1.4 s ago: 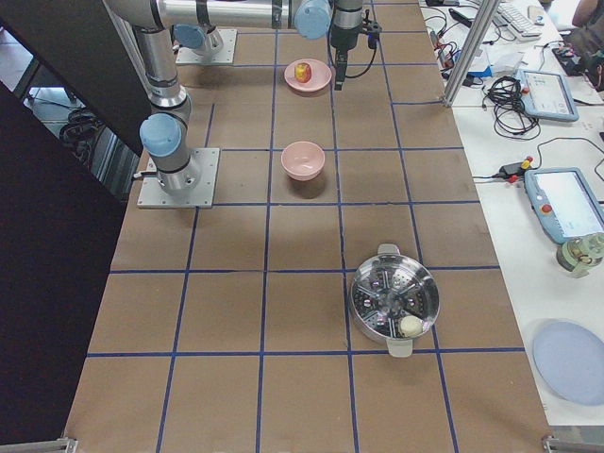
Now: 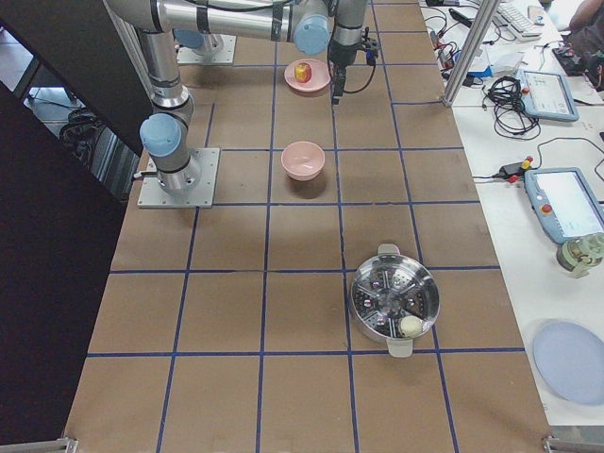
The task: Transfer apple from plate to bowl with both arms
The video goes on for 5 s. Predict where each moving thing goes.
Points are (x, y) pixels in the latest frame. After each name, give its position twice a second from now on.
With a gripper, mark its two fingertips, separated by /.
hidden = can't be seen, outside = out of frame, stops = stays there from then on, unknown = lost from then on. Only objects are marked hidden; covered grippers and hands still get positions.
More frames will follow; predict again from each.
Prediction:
pink bowl: (303, 160) (303, 160) (303, 160) (305, 150) (309, 136) (311, 123) (308, 116) stops
left gripper: outside outside outside outside outside (305, 55)/(312, 63) (302, 63)/(309, 73) (302, 65)/(308, 74) (302, 66)/(307, 75) (302, 67)/(307, 75) (307, 66)/(312, 74)
right gripper: (335, 104)/(336, 99) (323, 140)/(324, 134) (311, 177)/(312, 169) (309, 173)/(310, 167) (311, 157)/(312, 151) (312, 141)/(312, 137) (308, 130)/(309, 125) (319, 114)/(320, 110) (330, 99)/(330, 94) (340, 83)/(340, 79) (338, 92)/(339, 87)

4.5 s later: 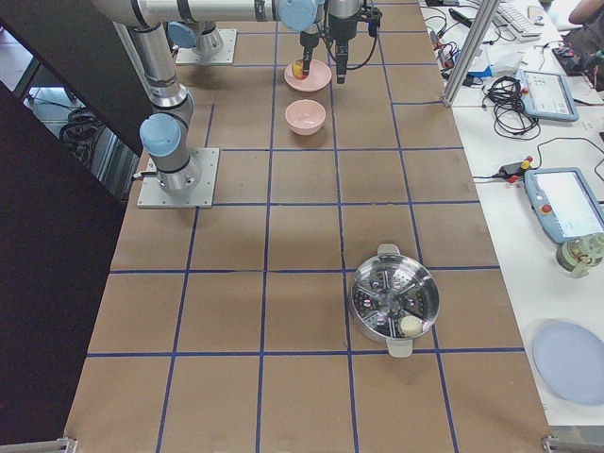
red-yellow apple: (300, 69) (304, 68) (306, 73) (305, 90) (303, 107) (303, 114) stops
left gripper: (302, 67)/(307, 76) (307, 66)/(312, 74) (310, 70)/(316, 79) (309, 87)/(315, 95) (308, 103)/(314, 111) (310, 96)/(317, 107) (314, 83)/(322, 96) (322, 69)/(330, 81) (328, 59)/(335, 71) outside outside
right gripper: (341, 83)/(341, 78) (338, 92)/(338, 87) (336, 99)/(337, 94) (336, 100)/(337, 95) (337, 101)/(337, 96) (337, 101)/(337, 96) (336, 102)/(337, 96) (337, 101)/(337, 96) (337, 97)/(337, 92) (338, 89)/(338, 85) (338, 85)/(338, 80)

